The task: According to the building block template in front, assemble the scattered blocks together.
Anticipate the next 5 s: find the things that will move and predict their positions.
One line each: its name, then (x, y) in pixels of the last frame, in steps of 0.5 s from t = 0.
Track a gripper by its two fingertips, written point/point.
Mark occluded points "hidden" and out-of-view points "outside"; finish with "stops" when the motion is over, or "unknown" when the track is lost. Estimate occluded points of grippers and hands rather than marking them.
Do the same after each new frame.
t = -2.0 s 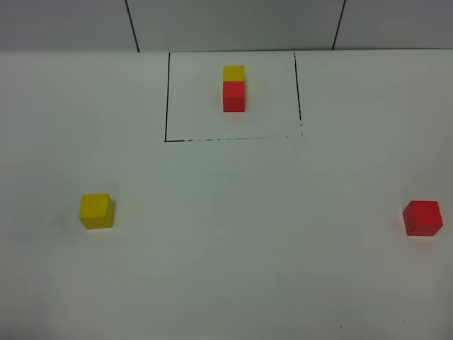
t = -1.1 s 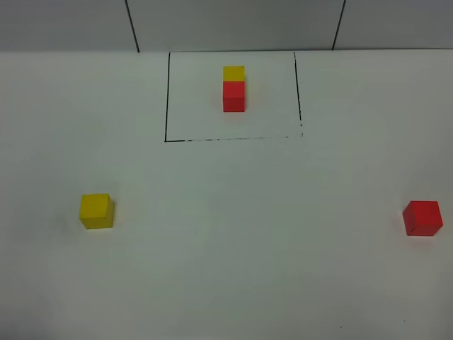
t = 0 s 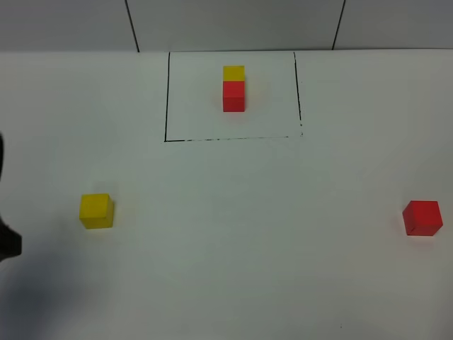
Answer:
yellow cube: (97, 211) (97, 211) (97, 211) (97, 210) (95, 205) (93, 200) (111, 188) (180, 162) (216, 166) (215, 173) (217, 174)
left gripper: (18, 251)/(17, 238) (99, 207)/(101, 183) (100, 204)/(102, 184) (101, 203)/(104, 185) (103, 203)/(106, 186) (104, 203)/(109, 186) (121, 199)/(125, 180) (180, 184)/(181, 157) (212, 185)/(215, 158) (212, 192)/(214, 165) (209, 185)/(212, 156)

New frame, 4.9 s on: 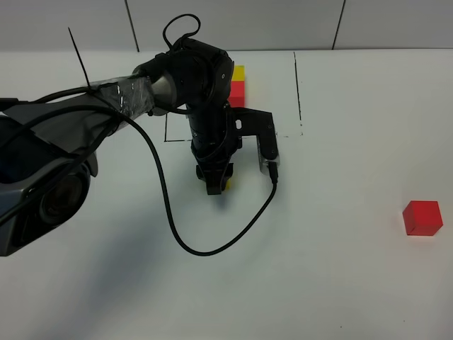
left gripper: (214, 193)/(217, 164) (193, 159)/(196, 133) (171, 126)/(176, 102) (100, 116)/(95, 87) (45, 175)/(38, 152) outside outside outside outside outside outside
right gripper: outside outside outside outside outside outside outside outside outside (426, 259)/(427, 243) (415, 237)/(414, 217)

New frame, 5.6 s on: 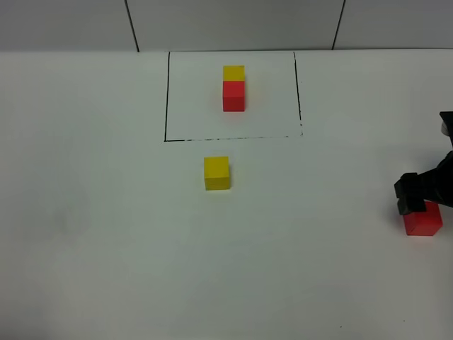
red cube: (423, 218) (423, 218) (420, 214) (408, 199) (327, 180) (266, 168) (251, 168) (246, 172) (243, 174) stops
right gripper: (403, 212)/(400, 188) (403, 217)/(400, 194) (401, 217)/(398, 195) (395, 201)/(389, 183) (324, 195)/(321, 171) (270, 185)/(268, 160) (256, 183)/(254, 159) (249, 187)/(248, 163) (245, 190)/(244, 164) (243, 190)/(243, 164) (259, 164)/(258, 140)

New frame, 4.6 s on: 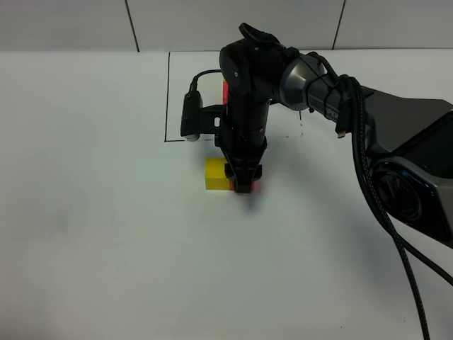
yellow cube: (218, 174) (218, 174) (218, 174) (218, 174) (218, 174) (218, 174) (218, 174) (219, 176) (225, 167) (230, 160) (232, 158)
red cube: (242, 174) (242, 174) (242, 174) (242, 174) (242, 174) (242, 174) (243, 174) (244, 177) (238, 180) (234, 180) (234, 178)
right gripper: (243, 191)/(243, 164) (266, 153)/(264, 131) (304, 165)/(303, 144) (280, 173)/(279, 152) (256, 181)/(255, 160) (231, 183)/(232, 159) (229, 192)/(231, 164) (229, 198)/(231, 168) (222, 184)/(240, 168) (218, 174)/(247, 168) (219, 171)/(248, 169)

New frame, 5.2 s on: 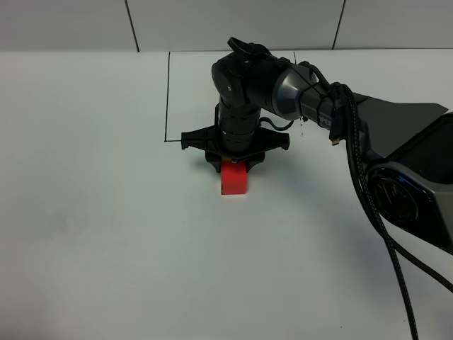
right gripper: (219, 170)/(248, 169) (209, 168)/(257, 166) (213, 145)/(269, 143) (264, 112)/(323, 113) (352, 102)/(395, 101) (409, 147)/(421, 138) (449, 206)/(449, 191) outside outside outside outside

